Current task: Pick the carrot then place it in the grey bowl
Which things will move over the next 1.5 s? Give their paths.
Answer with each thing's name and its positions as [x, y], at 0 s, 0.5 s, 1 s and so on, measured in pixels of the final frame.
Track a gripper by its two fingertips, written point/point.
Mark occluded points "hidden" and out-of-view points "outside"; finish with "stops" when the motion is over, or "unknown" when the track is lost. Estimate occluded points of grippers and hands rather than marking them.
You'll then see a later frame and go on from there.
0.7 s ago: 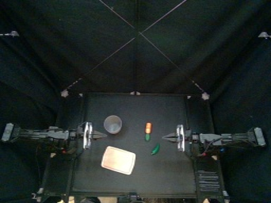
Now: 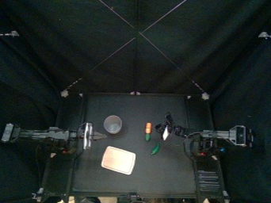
right gripper: [155, 127]/[157, 130] [148, 129]/[154, 133] [144, 131]/[152, 134] [145, 129]/[149, 131]

